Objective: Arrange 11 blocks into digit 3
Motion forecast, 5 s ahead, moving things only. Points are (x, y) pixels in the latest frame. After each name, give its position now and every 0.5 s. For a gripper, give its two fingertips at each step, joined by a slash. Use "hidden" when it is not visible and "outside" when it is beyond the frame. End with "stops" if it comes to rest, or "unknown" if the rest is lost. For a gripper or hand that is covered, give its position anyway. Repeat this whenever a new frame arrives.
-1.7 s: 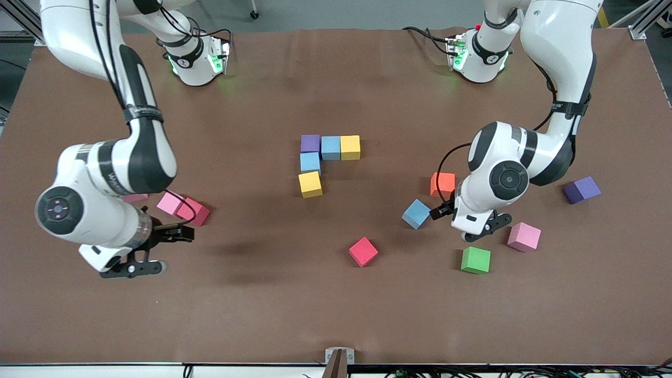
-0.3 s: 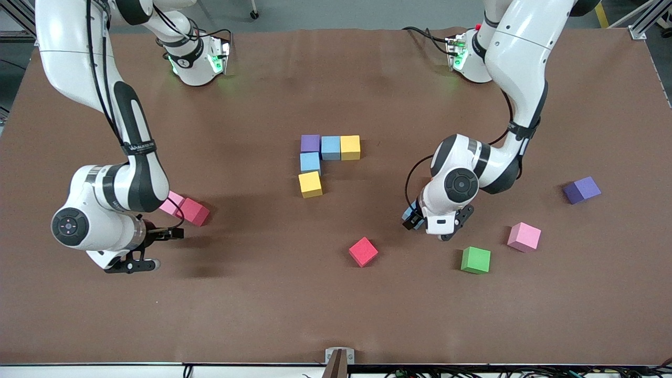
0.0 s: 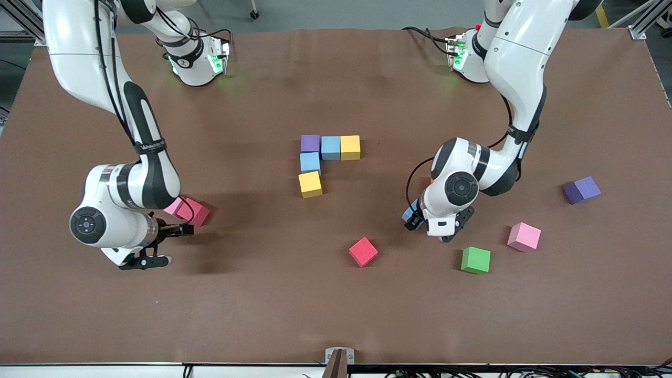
light blue block: (415, 214) (387, 204) (363, 194) (345, 187) (337, 188) (334, 186) (332, 186) stops
red block: (194, 212) (194, 212) (194, 212) (194, 212) (194, 212) (194, 212) (195, 212) (202, 216) (215, 222) (250, 224) (275, 224)
robot's left gripper: (411, 222)/(427, 203) (396, 218)/(402, 204) (361, 197)/(361, 182) (347, 193)/(346, 178) (338, 194)/(338, 179) (335, 193)/(335, 178) (333, 193)/(333, 178) (332, 193)/(332, 178) (330, 195)/(330, 180) (327, 201)/(327, 176) (333, 190)/(336, 161)
robot's right gripper: (160, 234)/(189, 232) (171, 226)/(198, 227) (175, 219)/(202, 223) (170, 216)/(197, 221) (173, 215)/(200, 220) (178, 211)/(203, 216) (184, 210)/(207, 216) (190, 212)/(206, 216) (207, 223)/(224, 225) (243, 223)/(261, 222) (263, 226)/(281, 226)

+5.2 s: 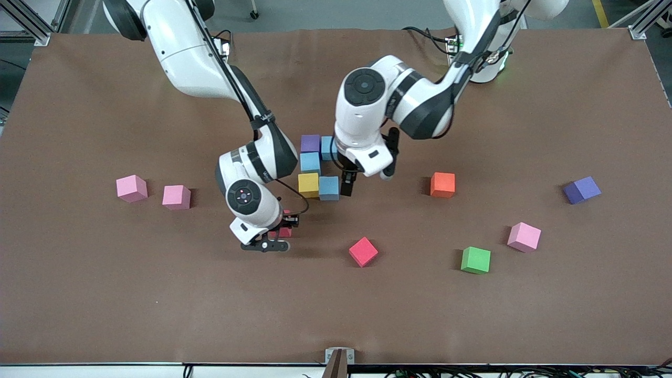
red block: (281, 224) (294, 220) (305, 216) (309, 212) (310, 211) stops
robot's left gripper: (347, 192)/(353, 162) (396, 212)/(409, 181) (450, 227)/(472, 205) (440, 211)/(472, 205) (452, 210)/(484, 209) (451, 210)/(483, 210) (439, 204)/(470, 205) (440, 201)/(470, 201) (434, 199)/(462, 200) (431, 193)/(458, 194) (434, 191)/(452, 191)
robot's right gripper: (272, 225)/(290, 225) (296, 220)/(313, 222) (296, 215)/(314, 216) (301, 211)/(318, 212) (301, 210)/(318, 211) (301, 210)/(318, 210) (301, 208)/(318, 208) (300, 206)/(320, 207) (295, 208)/(323, 210) (254, 204)/(286, 207) (177, 199)/(210, 198)

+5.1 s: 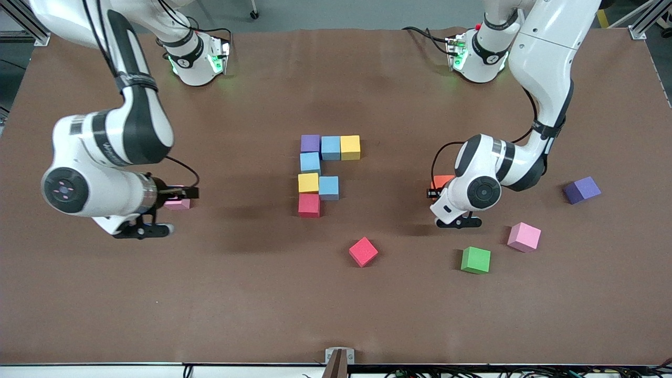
orange block: (442, 187) (423, 196) (400, 201) (371, 203) (350, 201) (353, 197) (355, 195) (353, 194) (349, 189) stops
pink block: (176, 197) (176, 197) (176, 197) (176, 197) (176, 197) (177, 198) (178, 200) (184, 210) (203, 229) (239, 239) (272, 244)
robot's left gripper: (434, 194)/(452, 193) (420, 209)/(435, 199) (401, 214)/(408, 197) (372, 215)/(373, 197) (354, 210)/(353, 192) (358, 207)/(358, 190) (360, 205)/(360, 188) (357, 204)/(356, 188) (353, 199)/(353, 183) (353, 199)/(353, 183) (351, 203)/(351, 178)
robot's right gripper: (162, 195)/(195, 194) (136, 189)/(166, 184) (137, 195)/(166, 189) (148, 198)/(176, 192) (156, 199)/(183, 192) (164, 201)/(190, 194) (170, 200)/(186, 196) (172, 210)/(187, 206) (193, 229)/(210, 225) (229, 237)/(246, 234) (267, 239)/(284, 237)

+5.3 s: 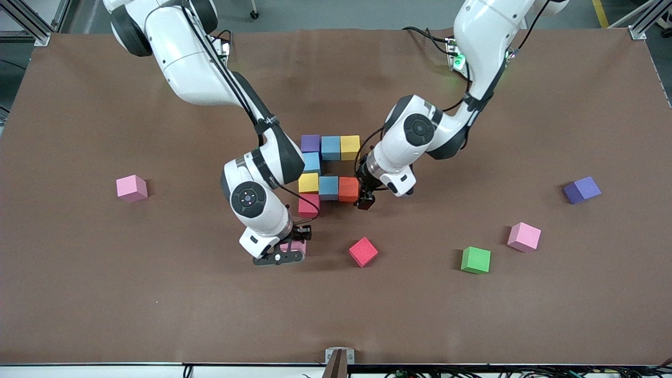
pink block: (293, 247) (303, 244) (307, 238) (309, 236) (309, 233) (310, 229) (311, 225) (312, 224) stops
robot's left gripper: (356, 205)/(357, 178) (386, 217)/(390, 186) (406, 247)/(425, 225) (391, 264)/(414, 247) (369, 256)/(391, 240) (361, 257)/(380, 240) (353, 263)/(372, 246) (354, 265)/(370, 249) (356, 266)/(367, 255) (362, 274)/(372, 261) (363, 274)/(365, 256)
robot's right gripper: (286, 242)/(302, 240) (296, 240)/(311, 239) (299, 236)/(315, 234) (300, 234)/(316, 232) (301, 232)/(317, 230) (302, 228)/(318, 226) (304, 224)/(320, 222) (304, 224)/(320, 221) (304, 223)/(320, 221) (300, 218)/(324, 214) (292, 209)/(321, 204)

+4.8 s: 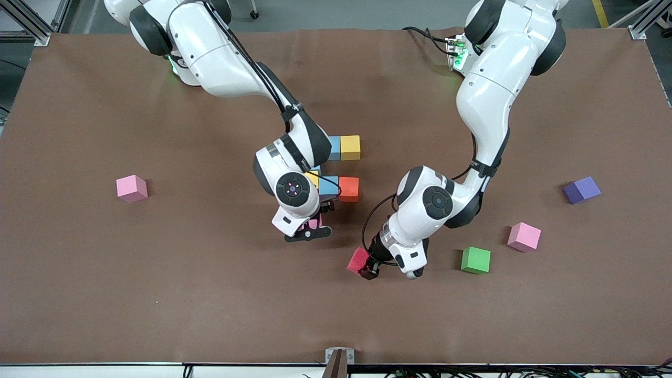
red block: (360, 261) (355, 255) (349, 242) (341, 230) (335, 225) (332, 223) stops
robot's left gripper: (361, 274)/(366, 257) (364, 272)/(361, 254) (354, 249)/(350, 232) (346, 240)/(344, 223) (337, 235)/(335, 219) (336, 234)/(334, 217) (335, 232)/(334, 216) (334, 232)/(333, 215) (332, 233)/(331, 217) (332, 234)/(331, 215) (333, 233)/(331, 205)
robot's right gripper: (296, 214)/(324, 209) (262, 180)/(297, 175) (176, 128)/(218, 128) (81, 126)/(119, 127) (48, 136)/(84, 138) (40, 137)/(80, 139) (36, 143)/(76, 145) (32, 148)/(74, 149) (32, 153)/(75, 153) stops

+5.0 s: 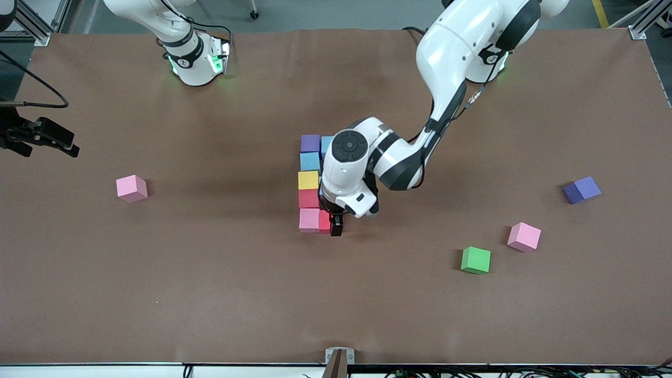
green block: (476, 260) (476, 260) (476, 260) (476, 260) (476, 260) (476, 260) (474, 260) (471, 260) (459, 256) (443, 249) (423, 241)
robot's left gripper: (333, 231)/(331, 203) (380, 248)/(385, 215) (458, 259)/(475, 231) (482, 257)/(508, 240) (481, 258)/(511, 253) (476, 263)/(506, 271) (465, 259)/(493, 268) (462, 259)/(479, 265) (456, 262)/(474, 261) (438, 257)/(452, 248) (420, 252)/(431, 238)
robot's right gripper: (33, 153)/(77, 153) (33, 153)/(76, 153) (33, 153)/(76, 153) (34, 153)/(77, 153) (33, 153)/(76, 153) (31, 153)/(74, 154) (37, 155)/(80, 154) (38, 155)/(81, 154) (39, 155)/(82, 154) (40, 155)/(83, 154) (48, 153)/(91, 151)

